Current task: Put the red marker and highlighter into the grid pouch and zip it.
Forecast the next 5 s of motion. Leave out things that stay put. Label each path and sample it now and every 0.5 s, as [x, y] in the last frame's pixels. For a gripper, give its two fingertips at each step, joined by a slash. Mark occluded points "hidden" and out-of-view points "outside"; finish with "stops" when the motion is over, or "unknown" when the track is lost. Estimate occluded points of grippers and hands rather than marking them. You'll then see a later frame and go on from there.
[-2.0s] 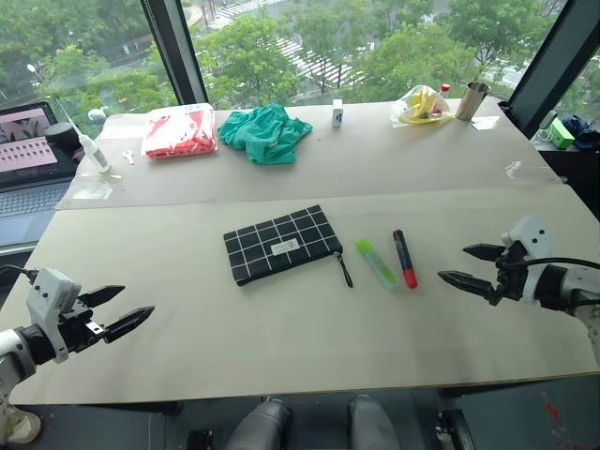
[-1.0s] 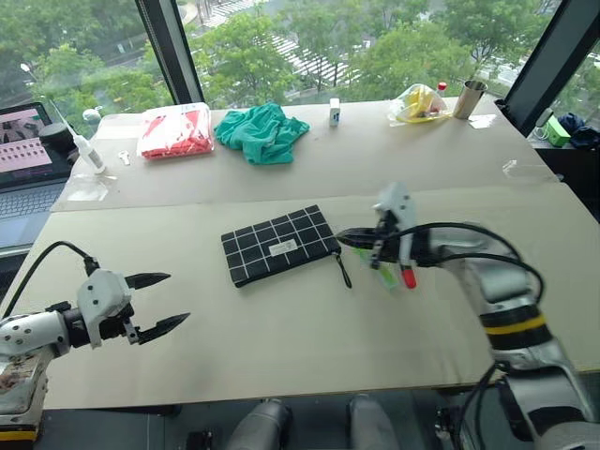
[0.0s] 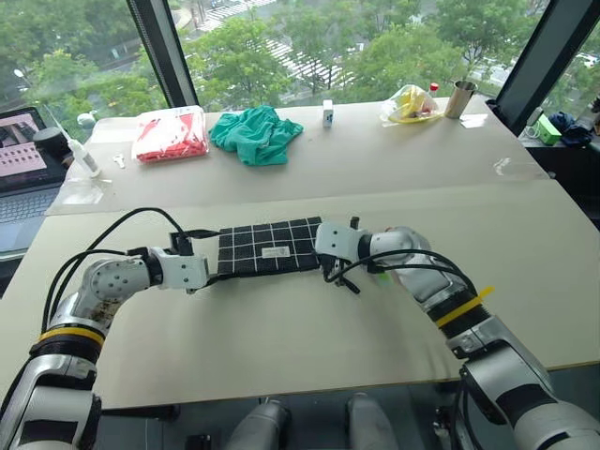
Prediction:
black grid pouch: [274, 247] [277, 248] [277, 254] [271, 250] [260, 240] [263, 238] [267, 238] [266, 239] [268, 232] [265, 225] [268, 230]
left gripper: [223, 233]/[238, 275] [243, 232]/[249, 272] [249, 256]/[247, 272] [248, 260]/[246, 266] [246, 251]/[244, 257] [250, 250]/[248, 255] stops
right gripper: [310, 245]/[312, 258] [313, 249]/[313, 262] [314, 253]/[314, 262] [323, 238]/[316, 253] [337, 214]/[318, 236] [329, 224]/[309, 245] [314, 230]/[307, 237] [294, 238]/[290, 242] [255, 248]/[252, 253] [264, 256]/[261, 262] [315, 247]/[307, 256]

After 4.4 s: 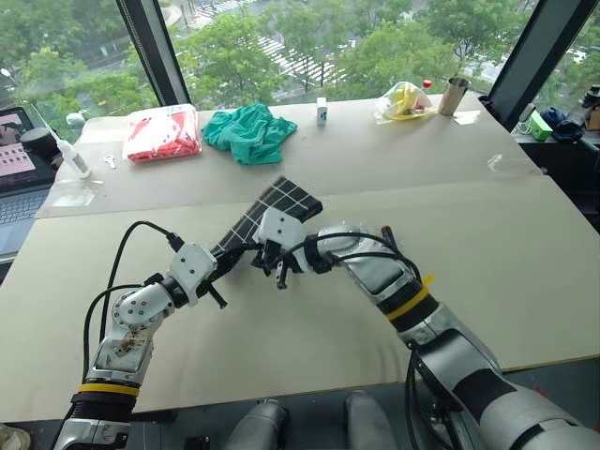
black grid pouch: [264, 224] [268, 229] [271, 233] [277, 238] [282, 237] [280, 233] [284, 240] [288, 246] [291, 252] [285, 256] [284, 255]
red-capped marker: [394, 255] [397, 256] [399, 256] [401, 257] [401, 257] [413, 257] [392, 251] [371, 245] [346, 241] hidden hidden
left gripper: [247, 246]/[247, 251] [250, 246]/[250, 252] [254, 247]/[254, 253] [258, 248]/[258, 254] [260, 249]/[260, 255] [258, 247]/[258, 252] [260, 254]/[259, 260] [262, 261]/[261, 267] [266, 271]/[264, 277] [271, 279]/[269, 284] [270, 279]/[269, 284]
right gripper: [254, 258]/[251, 263] [305, 248]/[297, 257] [355, 239]/[344, 251] [397, 229]/[381, 241] [407, 226]/[392, 247] [407, 236]/[401, 254] [383, 236]/[380, 250] [360, 236]/[358, 247] [333, 239]/[334, 246] [308, 257]/[310, 263] [296, 258]/[299, 269]

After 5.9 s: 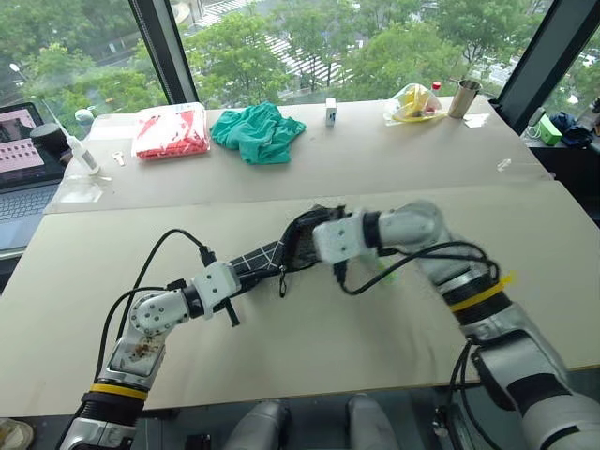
green highlighter: [373, 262] [373, 262] [373, 262] [371, 261] [367, 250] [358, 240] [330, 245] hidden hidden hidden hidden
left gripper: [269, 271]/[267, 277] [266, 269]/[264, 274] [266, 266]/[264, 272] [266, 264]/[264, 270] [267, 264]/[265, 269] [268, 263]/[266, 269] [270, 263]/[268, 269] [272, 262]/[270, 268] [272, 263]/[270, 269] [268, 264]/[267, 270] [270, 257]/[269, 263]
right gripper: [298, 224]/[299, 257] [362, 213]/[350, 236] [377, 244]/[366, 261] [374, 262]/[370, 274] [375, 246]/[371, 260] [366, 234]/[364, 250] [328, 239]/[329, 252] [292, 240]/[294, 258] [321, 234]/[321, 262] [369, 265]/[362, 293] [303, 264]/[289, 287]

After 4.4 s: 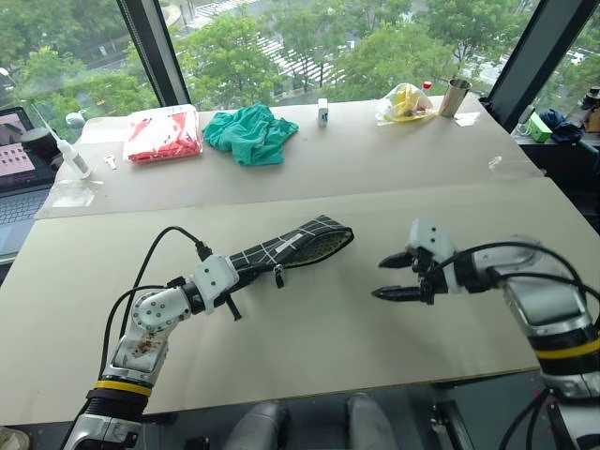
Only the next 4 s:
black grid pouch: [292, 247] [296, 245] [298, 244] [299, 246] [303, 251] [305, 250] [304, 250] [301, 254] [300, 256]
left gripper: [268, 265]/[266, 271] [270, 258]/[269, 264] [271, 256]/[270, 261] [270, 258]/[269, 263] [273, 260]/[271, 266] [275, 260]/[273, 265] [262, 259]/[263, 271] [227, 256]/[235, 284] [194, 268]/[207, 303]
right gripper: [378, 265]/[371, 293] [312, 264]/[299, 288] [284, 263]/[273, 279] [292, 266]/[289, 273] [350, 267]/[348, 274] [388, 244]/[382, 256] [399, 231]/[386, 252] [417, 241]/[404, 263] [427, 249]/[413, 272]

